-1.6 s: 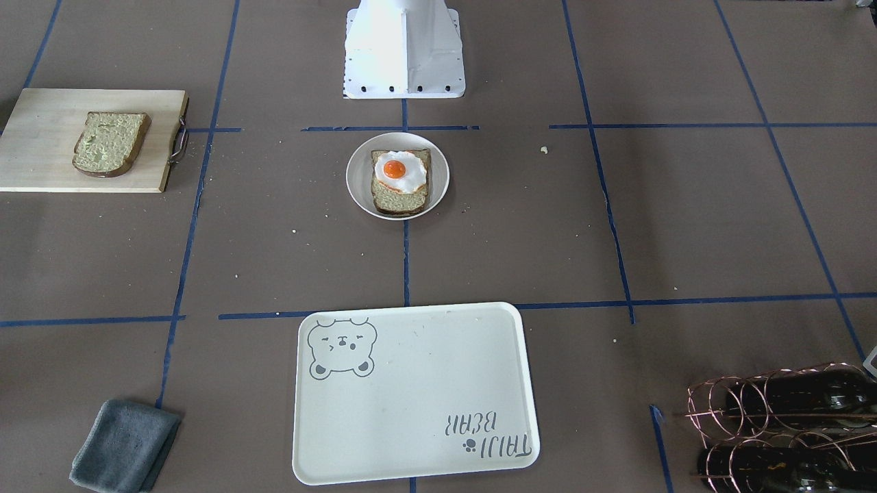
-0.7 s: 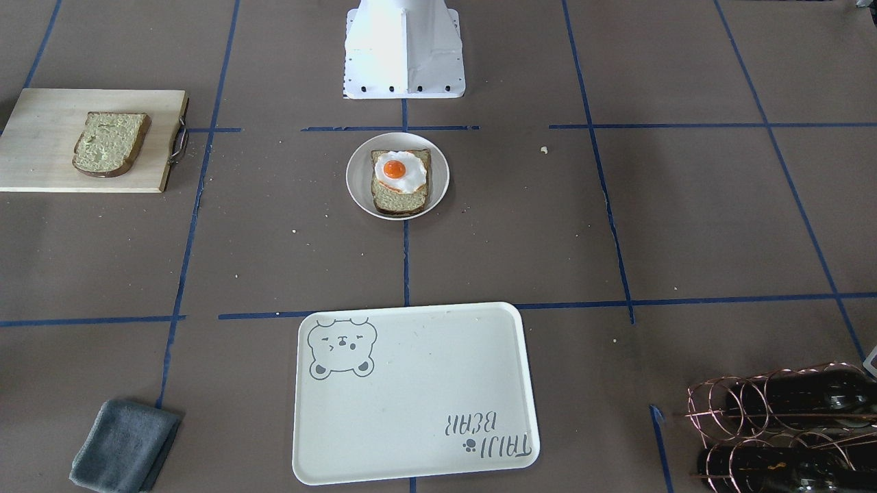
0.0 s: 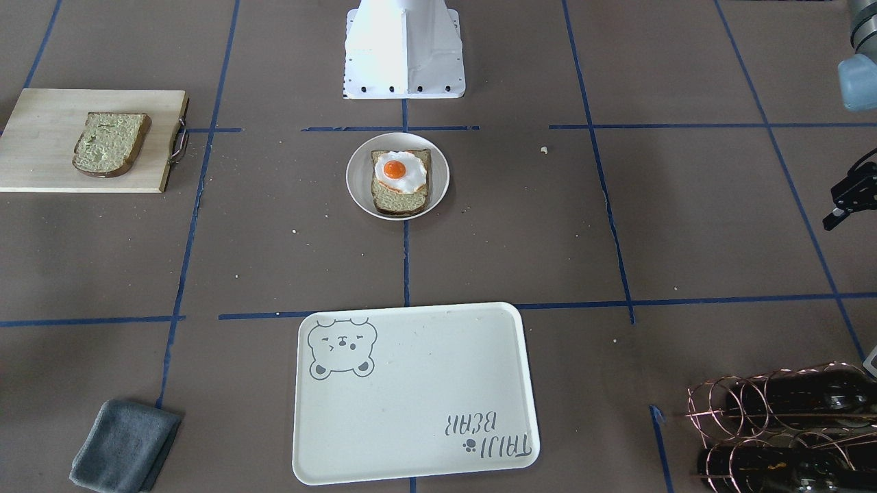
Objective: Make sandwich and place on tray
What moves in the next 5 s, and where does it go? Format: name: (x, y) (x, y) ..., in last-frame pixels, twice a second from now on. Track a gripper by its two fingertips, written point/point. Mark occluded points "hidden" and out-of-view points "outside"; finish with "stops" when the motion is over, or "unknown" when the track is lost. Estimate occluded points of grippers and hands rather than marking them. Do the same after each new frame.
bread slice: (111, 142) (111, 142) (111, 142) (111, 142) (111, 142) (110, 142) (107, 142) (105, 143) (108, 143) (126, 143) (165, 143)
robot's left gripper: outside/(828, 227) (799, 257)/(747, 236) (718, 242)/(674, 226) (685, 234)/(643, 219) stops
robot's right gripper: outside (51, 227)/outside (79, 170)/(34, 175) (93, 149)/(49, 155) (106, 141)/(63, 145) (105, 136)/(67, 139) (108, 140)/(77, 143) (101, 143)/(89, 144) (103, 142)/(97, 142) (109, 140)/(103, 141) (138, 137)/(133, 139)

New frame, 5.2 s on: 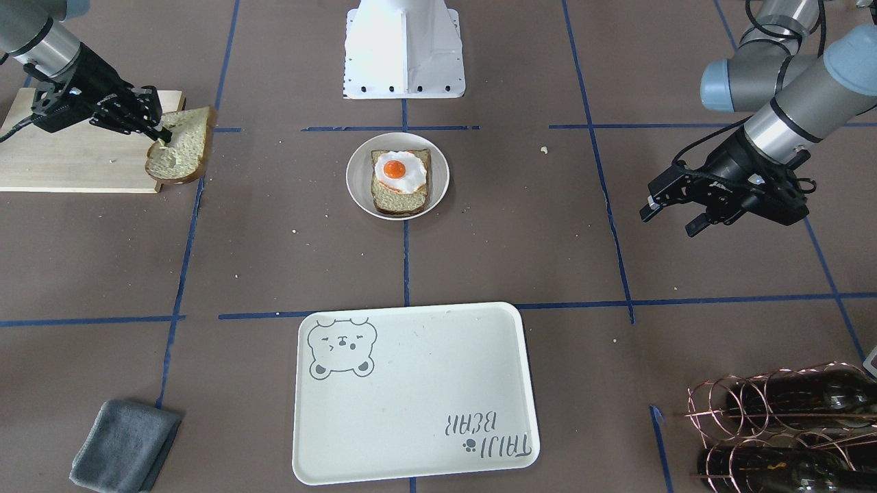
bread slice: (181, 144) (297, 156) (343, 162) (381, 167) (404, 170) stops
robot's left gripper: (684, 233)/(642, 219) (685, 233)/(643, 219) (686, 234)/(644, 220) (686, 235)/(644, 221) (684, 236)/(642, 222) (654, 236)/(612, 223) (576, 221)/(534, 212) (502, 196)/(462, 191) (465, 179)/(443, 177) (450, 176)/(436, 175) (447, 176)/(434, 175)
robot's right gripper: (168, 142)/(164, 144) (284, 156)/(279, 157) (380, 156)/(374, 158) (396, 166)/(391, 168) (404, 167)/(390, 170) (400, 163)/(352, 171) (334, 186)/(280, 187) (275, 193)/(217, 196) (253, 196)/(194, 199) stops

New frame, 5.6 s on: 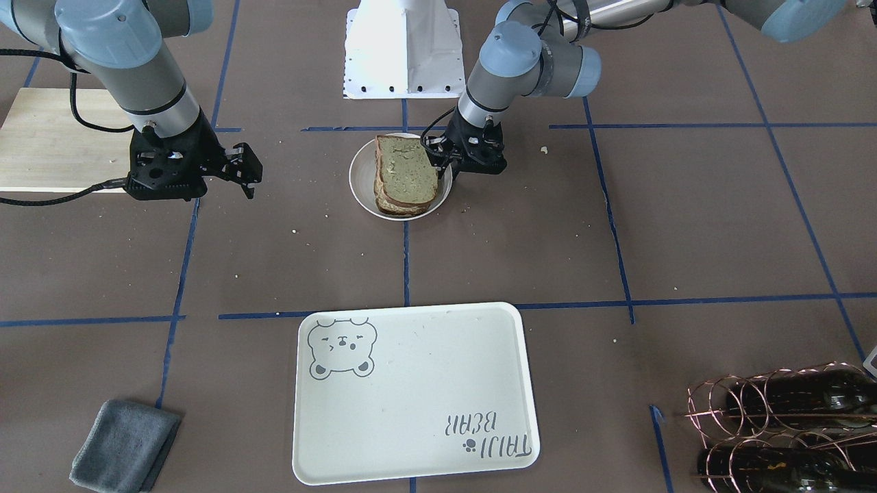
bread slice: (407, 170) (399, 172) (401, 191) (404, 211) (397, 289) (407, 336) (419, 380) (420, 400) (412, 391) stops
white round plate: (400, 175) (395, 178) (395, 195) (395, 215) (386, 292) (396, 341) (409, 387) (411, 408) (403, 398) stops
bread slice: (404, 181) (398, 183) (398, 201) (399, 220) (390, 296) (400, 343) (412, 387) (414, 406) (406, 397) stops
robot's left gripper: (445, 177)/(437, 176) (441, 177)/(439, 176) (436, 177)/(434, 176) (447, 200)/(446, 200) (432, 256)/(430, 257) (443, 323)/(442, 324) (451, 361)/(450, 362) (448, 362)/(447, 363) (443, 351)/(442, 353) (459, 336)/(439, 350) (518, 309)/(482, 323)
robot's right gripper: (251, 197)/(192, 200) (251, 197)/(192, 200) (247, 198)/(188, 201) (172, 205)/(108, 212) (19, 235)/outside outside outside outside outside outside outside

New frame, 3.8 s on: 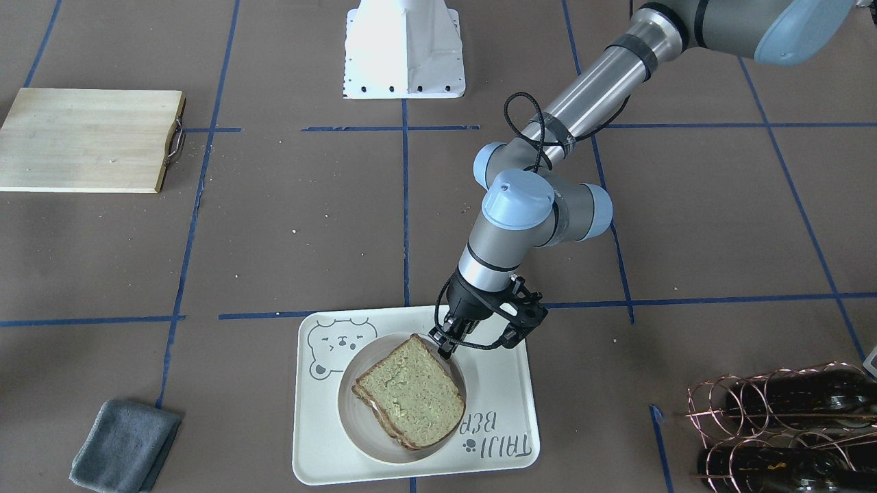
robot's left gripper: (443, 356)/(442, 357) (451, 342)/(438, 351) (493, 316)/(459, 334) (586, 301)/(541, 305) (724, 301)/(661, 296) (874, 288)/(798, 276) outside/(863, 248) outside/(869, 232) outside/(876, 202) outside outside

